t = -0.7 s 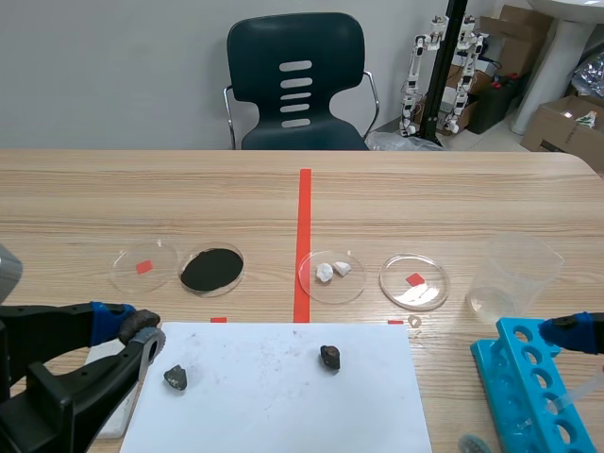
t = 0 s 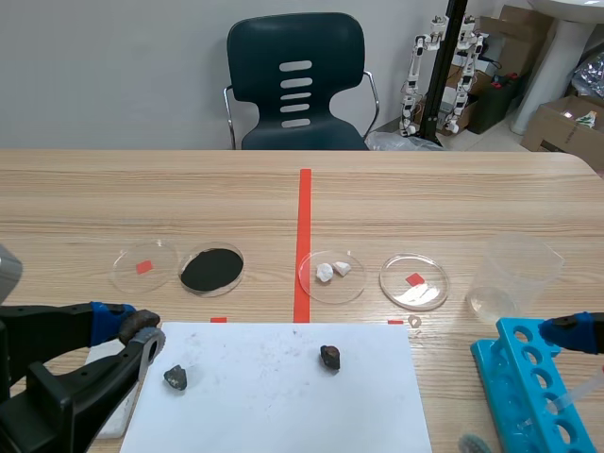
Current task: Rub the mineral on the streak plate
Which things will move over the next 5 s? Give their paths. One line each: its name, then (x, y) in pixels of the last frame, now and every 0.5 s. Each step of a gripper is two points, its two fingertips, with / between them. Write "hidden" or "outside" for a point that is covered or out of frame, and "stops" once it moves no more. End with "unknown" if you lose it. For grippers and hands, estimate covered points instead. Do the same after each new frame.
robot's left gripper: (131, 321)/(146, 332) (111, 363)/(126, 372) (107, 352)/(121, 353) (110, 335)/(123, 336) (97, 340)/(111, 340) (103, 354)/(117, 355) (130, 349)/(143, 348) (93, 352)/(106, 353) (124, 349)/(136, 348) (78, 354)/(92, 355) (119, 356)/(132, 356)

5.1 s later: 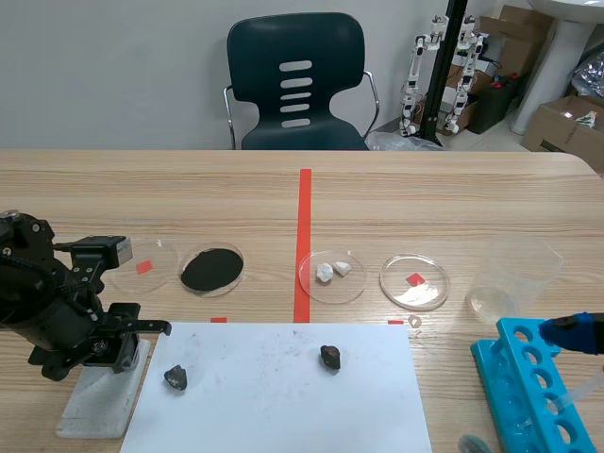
robot's left gripper: (119, 356)/(132, 356) (76, 352)/(89, 354) (135, 355)/(147, 354) (45, 343)/(60, 345) (14, 334)/(30, 336) (70, 276)/(86, 278) (171, 299)/(186, 305) (166, 305)/(182, 312) stops

